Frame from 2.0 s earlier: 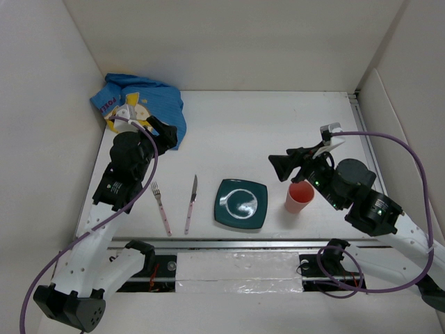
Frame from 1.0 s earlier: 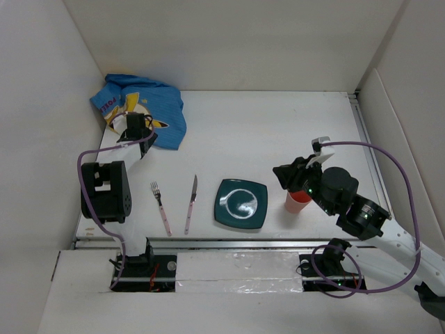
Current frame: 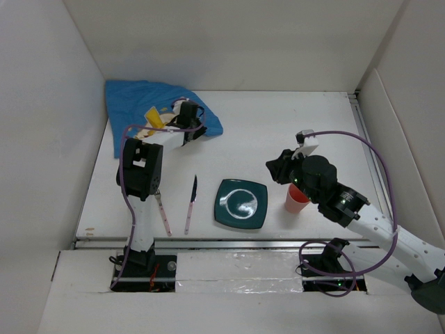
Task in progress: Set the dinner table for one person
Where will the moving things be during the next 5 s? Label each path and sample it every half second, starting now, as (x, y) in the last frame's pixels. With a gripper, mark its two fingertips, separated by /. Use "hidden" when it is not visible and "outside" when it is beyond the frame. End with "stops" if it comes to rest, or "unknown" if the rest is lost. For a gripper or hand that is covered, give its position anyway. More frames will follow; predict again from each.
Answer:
blue Pikachu placemat: (154, 114) (175, 126) (177, 127) (177, 127) (177, 127) (176, 125) (176, 125) (174, 130) (174, 131) (174, 131) (200, 105)
robot's left gripper: (202, 131)/(203, 130) (186, 139)/(193, 133) (145, 181)/(148, 172) (146, 179)/(148, 172) (145, 175)/(145, 174) (141, 155)/(141, 154) (142, 155)/(143, 153) (136, 154)/(136, 152) (138, 156)/(139, 155) (138, 156)/(139, 155) (117, 93)/(118, 92)
robot's right gripper: (267, 161)/(271, 161) (260, 153)/(265, 153) (257, 155)/(258, 155) (256, 161)/(259, 161) (253, 162)/(260, 161) (224, 130)/(233, 131) (243, 131)/(250, 137) (240, 127)/(246, 134) (236, 130)/(240, 135) (238, 134)/(238, 134) (265, 73)/(265, 73)

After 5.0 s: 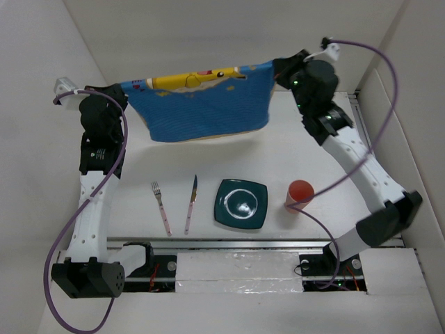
blue Pikachu placemat: (202, 103) (230, 94) (232, 75) (233, 86) (233, 123) (232, 128) (232, 134) stops
robot's left gripper: (115, 85)/(116, 84) (142, 76)/(143, 75) (159, 50)/(160, 49) (172, 125)/(172, 124) (174, 141)/(175, 140) (172, 154)/(173, 153) (167, 164)/(171, 159) (154, 120)/(156, 119) (168, 145)/(172, 145) (172, 148)/(175, 147) (172, 148)/(176, 148)
robot's right gripper: (277, 60)/(277, 60) (312, 58)/(312, 58) (300, 44)/(300, 44) (290, 115)/(290, 115) (287, 136)/(287, 136) (293, 144)/(293, 144) (297, 146)/(297, 146) (284, 162)/(284, 162) (259, 217)/(268, 216) (247, 225)/(258, 223) (301, 184)/(313, 190)

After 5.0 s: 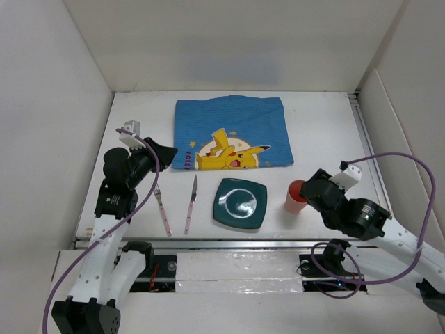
pink cup: (299, 197) (299, 197) (293, 171) (289, 121) (271, 92) (273, 101) stops
robot's right gripper: (304, 183)/(316, 190) (310, 182)/(320, 187) (309, 183)/(309, 183) (302, 109)/(302, 109) (285, 87)/(285, 87) (286, 95)/(286, 95) (288, 91)/(288, 91) (284, 92)/(286, 93) (279, 83)/(289, 87) (279, 124)/(279, 124) (266, 197)/(275, 199)

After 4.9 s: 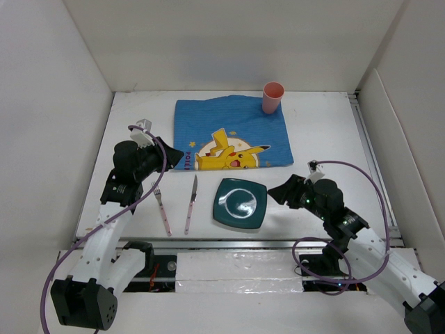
dark green square plate: (240, 203) (239, 203) (235, 202) (243, 156) (232, 134) stops
robot's left gripper: (178, 153)/(183, 152) (178, 152)/(182, 152) (177, 152)/(182, 151) (177, 152)/(182, 151) (177, 152)/(182, 151) (178, 152)/(182, 152) (178, 153)/(183, 152) (178, 153)/(183, 152) (172, 148)/(175, 148) (166, 142)/(172, 142) (166, 143)/(172, 142)
robot's right gripper: (267, 192)/(276, 194) (258, 211)/(265, 215) (255, 209)/(255, 209) (262, 162)/(262, 162) (250, 136)/(250, 136) (248, 134)/(248, 134) (248, 134)/(251, 137) (256, 133)/(262, 136) (202, 187)/(208, 186) (187, 216)/(199, 212) (196, 210)/(198, 210)

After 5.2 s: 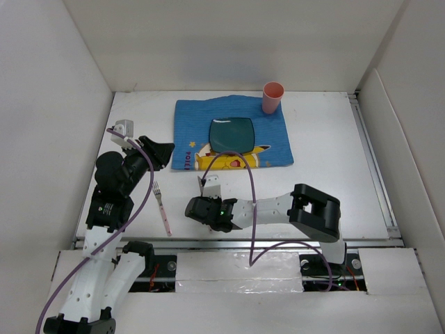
pink-handled knife: (204, 204) (236, 183) (261, 138) (261, 129) (263, 136) stops
pink-handled fork: (161, 207) (161, 207) (161, 207) (161, 207) (161, 207) (161, 207) (161, 207) (162, 207) (173, 175) (187, 143) (195, 136)
robot's left gripper: (167, 144)/(173, 143) (169, 145)/(175, 144) (172, 147)/(178, 146) (173, 147)/(179, 146) (174, 147)/(180, 147) (174, 147)/(180, 147) (170, 134)/(173, 134) (152, 124)/(157, 125) (149, 129)/(154, 130) (167, 152)/(176, 152) (168, 151)/(177, 150)
robot's right gripper: (209, 212)/(209, 212) (242, 176)/(242, 176) (264, 144)/(264, 144) (263, 137)/(263, 137) (265, 141)/(265, 141) (261, 136)/(264, 136) (187, 202)/(192, 200) (159, 220)/(166, 215) (172, 204)/(173, 204) (194, 130)/(195, 130) (197, 145)/(198, 145)

